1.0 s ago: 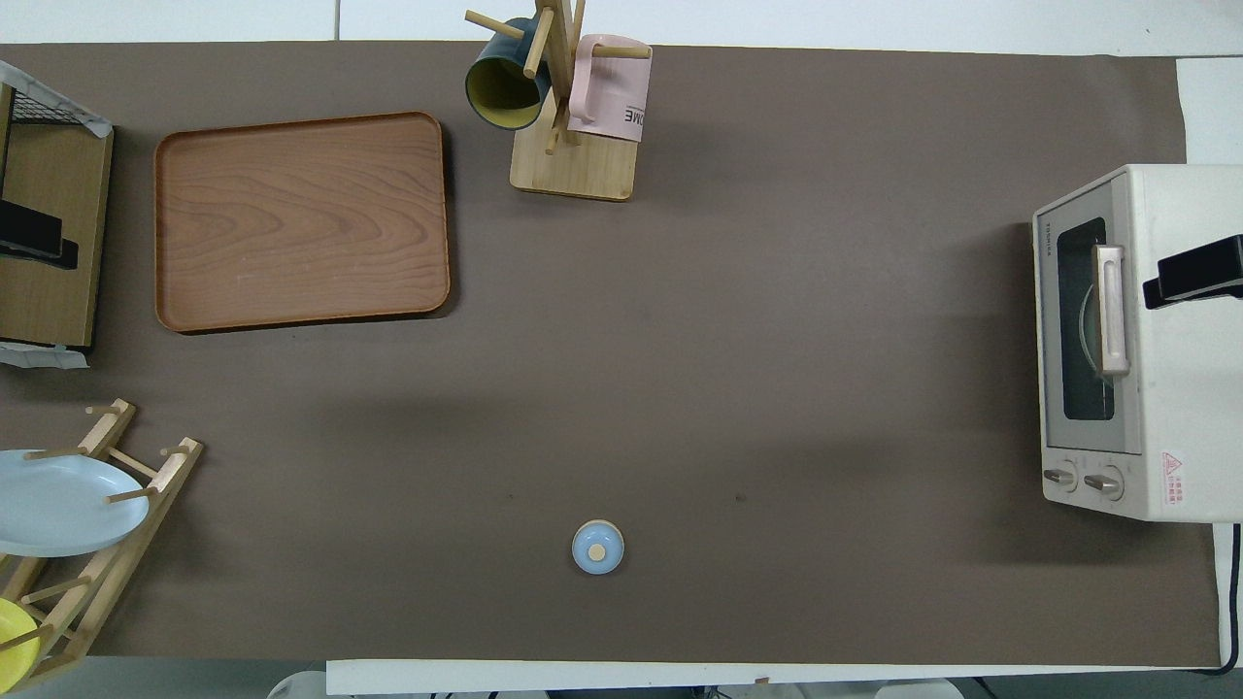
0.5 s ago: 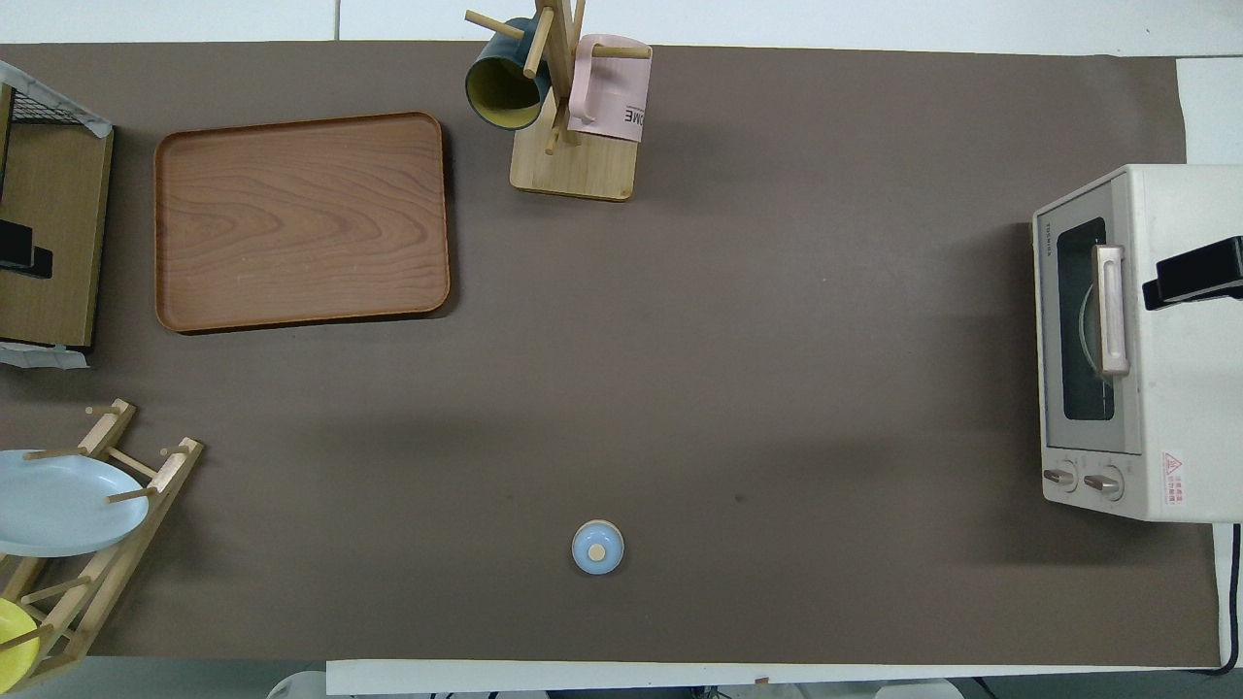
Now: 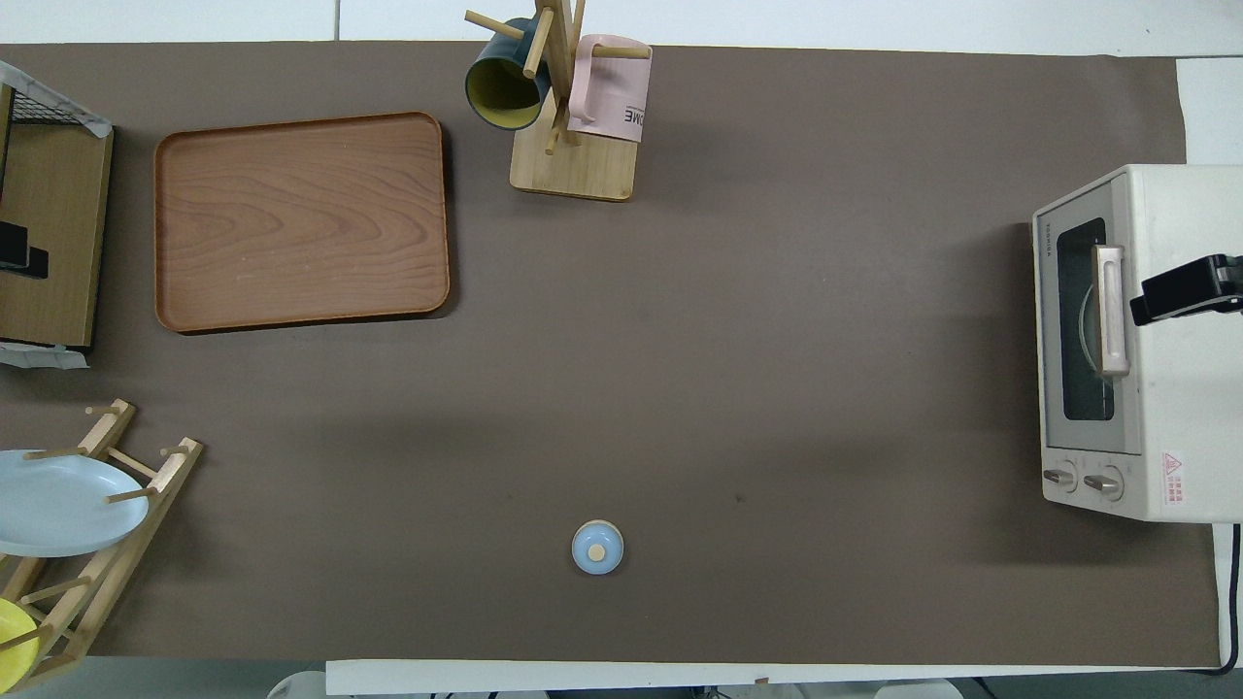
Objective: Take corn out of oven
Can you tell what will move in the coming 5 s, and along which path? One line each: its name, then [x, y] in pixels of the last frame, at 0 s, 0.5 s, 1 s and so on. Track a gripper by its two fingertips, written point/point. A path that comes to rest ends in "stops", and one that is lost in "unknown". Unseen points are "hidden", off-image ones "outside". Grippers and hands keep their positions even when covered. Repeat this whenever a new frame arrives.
toaster oven door with glass window: [1088, 317] [1088, 317] [1088, 317] [1081, 317] [1059, 317] [1001, 322] [983, 329] stops
robot's right gripper: outside/[1143, 313] [1178, 302]/[1164, 304] [1113, 295]/[1112, 295] [1101, 309]/[1100, 309] [1077, 309]/[1076, 309] [944, 300]/[943, 300] [886, 281]/[885, 281] [968, 291]/[924, 288] [1009, 310]/[967, 307] [1016, 315]/[977, 314] [1006, 319]/[999, 319]

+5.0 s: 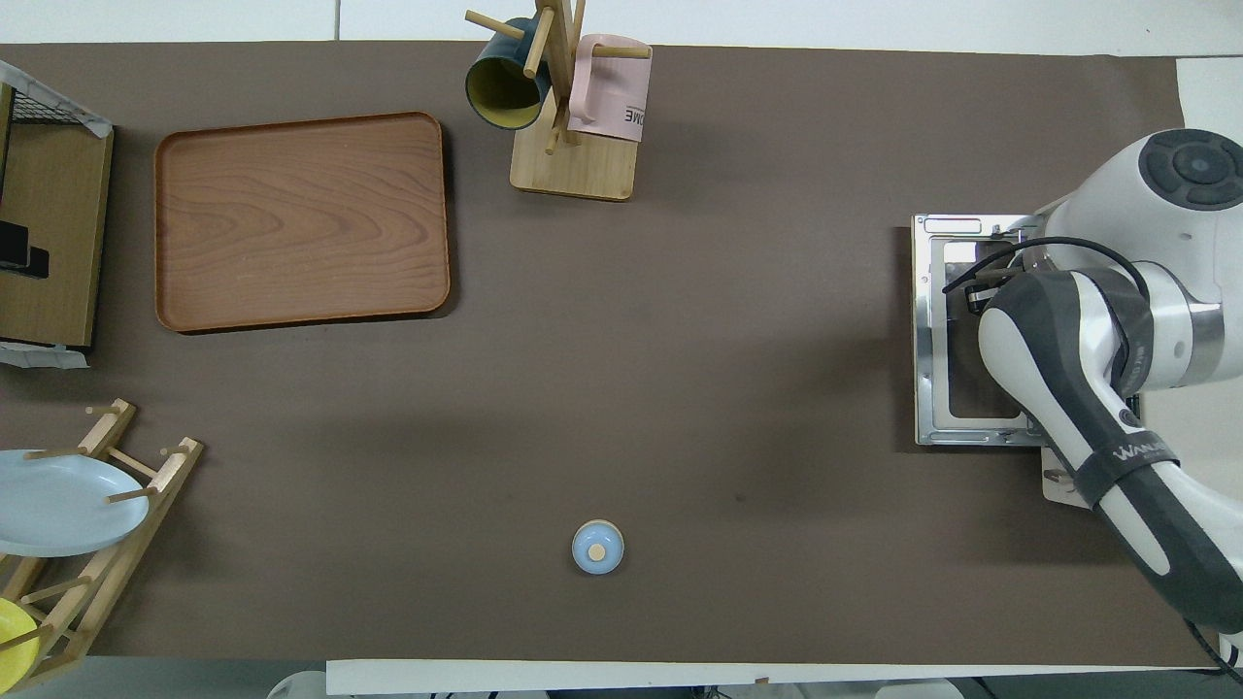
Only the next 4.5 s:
toaster oven door with glass window: [981, 330] [981, 330] [981, 330] [981, 330] [981, 330] [981, 330] [982, 330] [984, 328] [1019, 324] [1072, 318]
pale green plate: hidden hidden [673, 319] [596, 334] stops
yellow corn cob: hidden hidden [688, 322] [600, 336] [600, 336] [600, 336] [517, 307] [348, 249] [300, 227] [302, 224]
robot's left gripper: [30, 264]/outside [30, 264]/outside [30, 264]/outside [48, 253]/outside [369, 261]/[288, 275] [603, 289]/[537, 310] [588, 293]/[550, 305] [358, 219]/[320, 224] [318, 191]/[277, 196] [271, 170]/[195, 181]
robot's right gripper: [1005, 318]/[999, 319] [909, 296]/[907, 296] [608, 314]/[607, 313] [532, 325]/[522, 322] [695, 242]/[664, 235] [881, 284]/[880, 284] [893, 304]/[893, 304] [909, 307]/[908, 307] [990, 289]/[989, 290] [1115, 280]/[1075, 282]

